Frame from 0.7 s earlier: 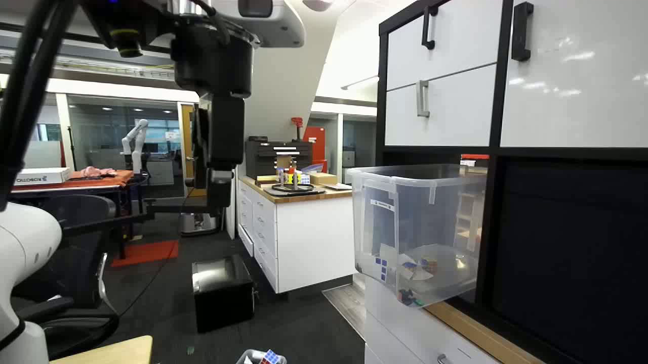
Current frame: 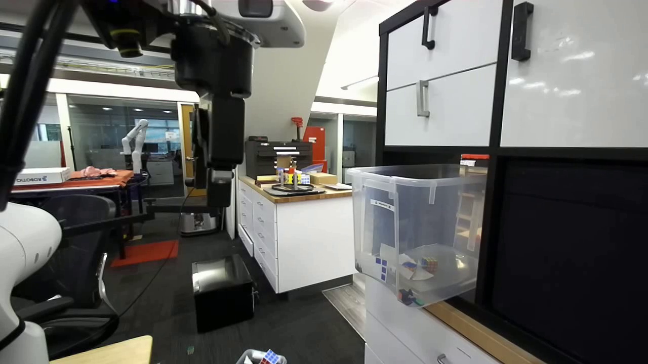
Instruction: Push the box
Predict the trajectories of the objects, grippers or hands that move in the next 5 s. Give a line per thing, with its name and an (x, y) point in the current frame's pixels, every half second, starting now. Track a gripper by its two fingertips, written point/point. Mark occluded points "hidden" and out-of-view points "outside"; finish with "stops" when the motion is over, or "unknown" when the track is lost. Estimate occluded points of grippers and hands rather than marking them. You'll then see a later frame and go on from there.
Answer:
black robot gripper: (219, 212)/(212, 202) (226, 224)/(219, 211) (234, 236)/(226, 220) (269, 236)/(253, 216) (287, 232)/(269, 215) (304, 229)/(283, 214) (320, 228)/(296, 214) (330, 233)/(307, 218) (342, 235)/(318, 221) (356, 235)/(331, 222) (369, 233)/(344, 221)

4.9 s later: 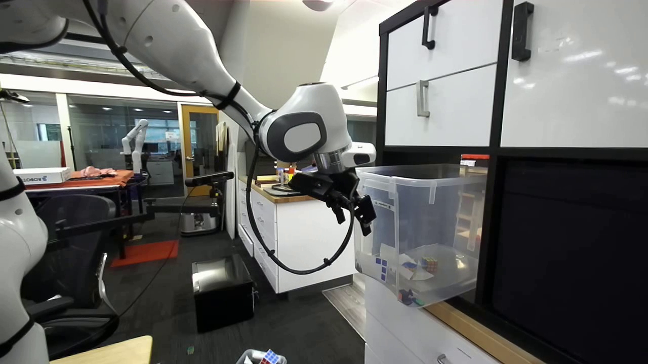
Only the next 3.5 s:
clear plastic storage box: (424, 231) (429, 229) (435, 228) (440, 226) (450, 223) stops
black robot gripper: (367, 235)/(341, 222) (375, 229)/(350, 218) (384, 224)/(358, 214) (394, 219)/(367, 210) (406, 217)/(379, 208) (411, 219)/(385, 210) (405, 223)/(379, 213) (375, 223)/(349, 214)

